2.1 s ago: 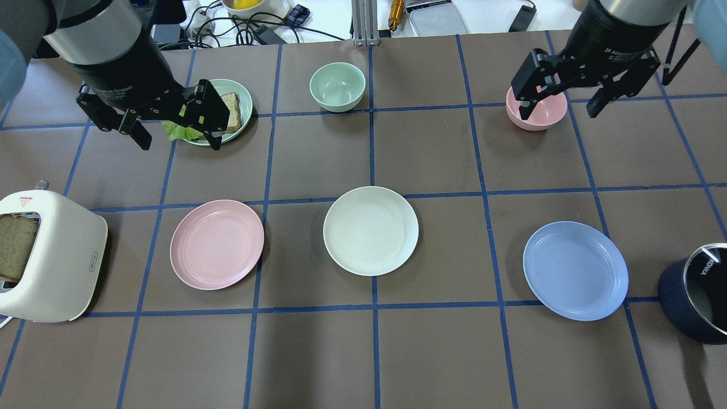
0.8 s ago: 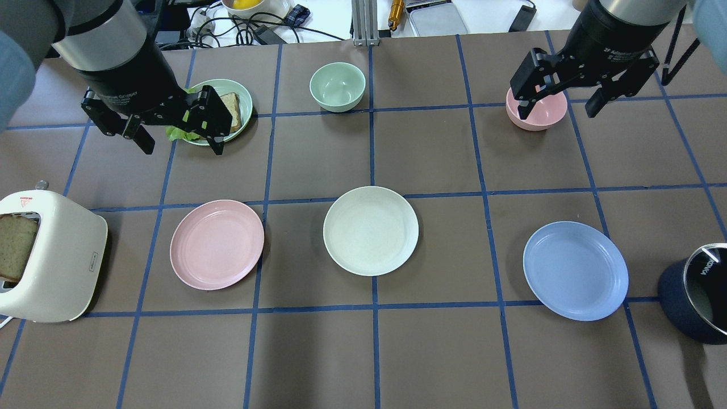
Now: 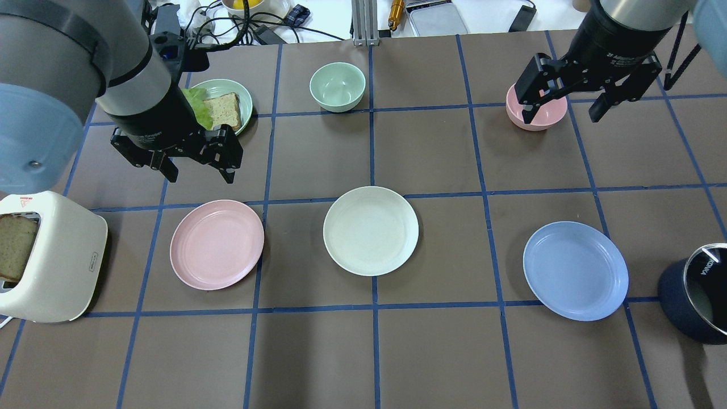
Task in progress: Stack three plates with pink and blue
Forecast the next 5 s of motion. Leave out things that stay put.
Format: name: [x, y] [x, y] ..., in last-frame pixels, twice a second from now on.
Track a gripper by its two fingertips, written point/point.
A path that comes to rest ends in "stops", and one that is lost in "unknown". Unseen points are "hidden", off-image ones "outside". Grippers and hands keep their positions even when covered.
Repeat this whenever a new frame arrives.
pink plate: [217, 244] [217, 244] [217, 244] [217, 244] [217, 244] [217, 244] [217, 244] [217, 244] [213, 241] [211, 239] [223, 224]
blue plate: [575, 270] [575, 270] [575, 270] [575, 270] [575, 270] [575, 270] [575, 270] [575, 270] [572, 270] [571, 268] [579, 256]
robot's left gripper: [176, 176]/[231, 177] [213, 206]/[245, 206] [230, 232]/[255, 232] [236, 241]/[258, 241] [241, 244]/[263, 244] [247, 246]/[268, 246] [251, 247]/[270, 247] [258, 245]/[268, 245] [259, 242]/[263, 242] [257, 236]/[259, 236] [267, 222]/[269, 222]
robot's right gripper: [527, 117]/[588, 117] [568, 130]/[626, 134] [586, 177]/[639, 181] [600, 224]/[650, 226] [593, 253]/[641, 254] [602, 261]/[648, 264] [602, 266]/[643, 270] [605, 269]/[635, 271] [615, 271]/[619, 271] [618, 265]/[620, 265] [629, 253]/[631, 253]

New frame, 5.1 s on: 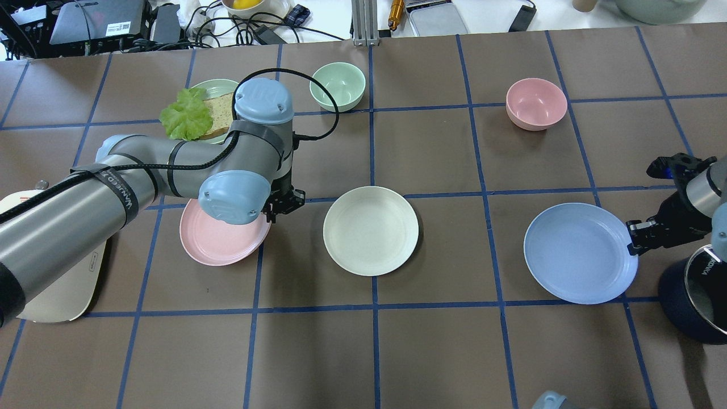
pink plate: [225, 222] [258, 212] [298, 207] [331, 207] [348, 213] [359, 223] [364, 226] [368, 228] stops
blue plate: [580, 253] [586, 246] [588, 244] [590, 242] [591, 240] [592, 238] [593, 236] [594, 236] [593, 237] [590, 237] [584, 236]
robot's left gripper: [270, 219]/[272, 219] [303, 207]/[305, 207] [345, 199]/[347, 199] [381, 201]/[383, 200] [397, 210]/[399, 210] [405, 218]/[407, 218] [411, 220]/[413, 220] [411, 220]/[413, 220] [412, 218]/[414, 218] [410, 219]/[414, 219] [395, 212]/[431, 211]
robot's right gripper: [631, 251]/[633, 251] [637, 243]/[640, 243] [639, 242]/[641, 242] [641, 240]/[643, 240] stops

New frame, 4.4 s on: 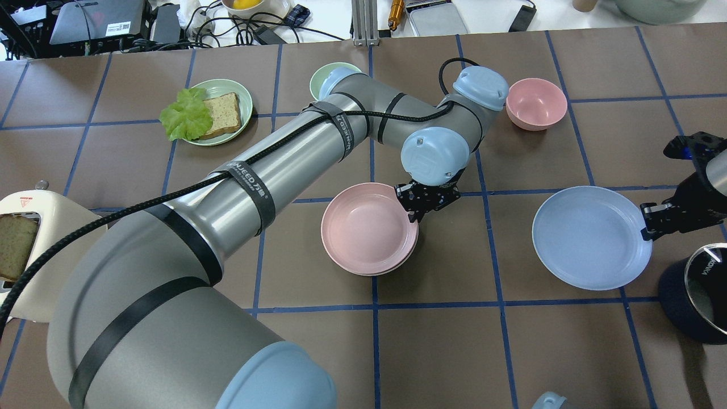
blue plate: [592, 237] [585, 236] [579, 235] [565, 233] [523, 228] [477, 219] [435, 204] [389, 206] [382, 213] [375, 220] [372, 225]
robot's left gripper: [410, 219]/[414, 219] [399, 215]/[428, 214] [387, 194]/[429, 192] [355, 149]/[402, 146] [303, 110]/[357, 111] [241, 91]/[302, 95] [190, 77]/[253, 81] [147, 69]/[212, 72] [134, 68]/[198, 72] [137, 97]/[199, 103] [142, 125]/[204, 131]
robot's right gripper: [644, 236]/[647, 236] [644, 236]/[647, 236] [641, 233]/[643, 233] [621, 231]/[623, 232] [580, 231]/[583, 231] [524, 219]/[526, 220] [465, 202]/[467, 203] [436, 212]/[438, 212] [428, 220]/[430, 220] [421, 223]/[423, 223] [415, 219]/[425, 222]

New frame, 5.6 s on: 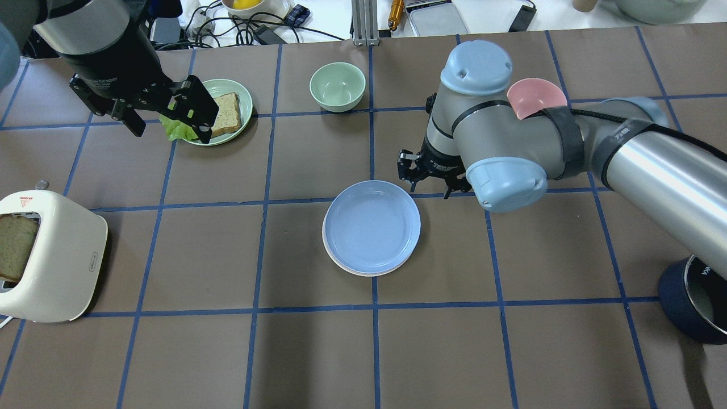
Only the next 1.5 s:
robot's left gripper: [147, 132]/[208, 139] [146, 131]/[208, 135] [157, 127]/[219, 124] [157, 125]/[218, 121]
robot's right gripper: [438, 167]/[473, 171] [492, 136]/[547, 142] [499, 106]/[561, 107] [505, 107]/[567, 108]

